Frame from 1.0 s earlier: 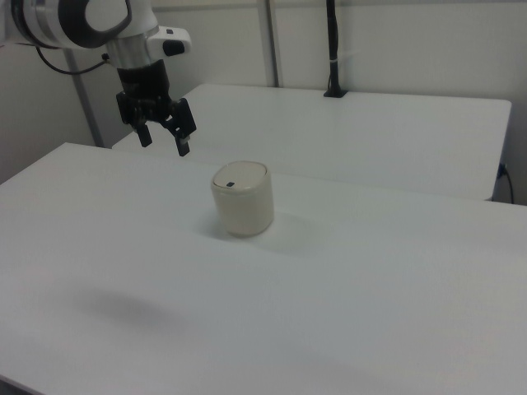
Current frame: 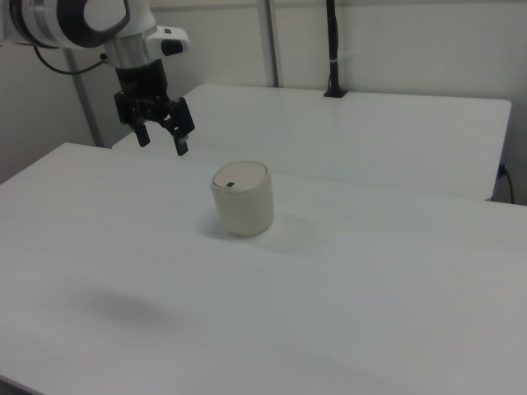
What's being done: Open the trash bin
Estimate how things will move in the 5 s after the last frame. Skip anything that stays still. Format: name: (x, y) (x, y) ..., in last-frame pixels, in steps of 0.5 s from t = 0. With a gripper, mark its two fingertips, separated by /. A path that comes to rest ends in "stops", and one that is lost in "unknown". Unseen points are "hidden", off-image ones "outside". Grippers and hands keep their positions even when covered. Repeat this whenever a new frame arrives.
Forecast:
small cream trash bin lid: (240, 175) (240, 175) (240, 175) (240, 175) (240, 175) (240, 175) (240, 175) (242, 168) (244, 155) (245, 147) (245, 147)
gripper: (183, 153)/(148, 145) (183, 153)/(148, 146) (192, 154)/(166, 150) (195, 154)/(193, 153) (217, 162)/(217, 162) (232, 173)/(232, 173) (237, 180)/(237, 180) (237, 179)/(237, 178) (219, 154)/(218, 154) (184, 154)/(172, 144) (178, 162)/(150, 150)

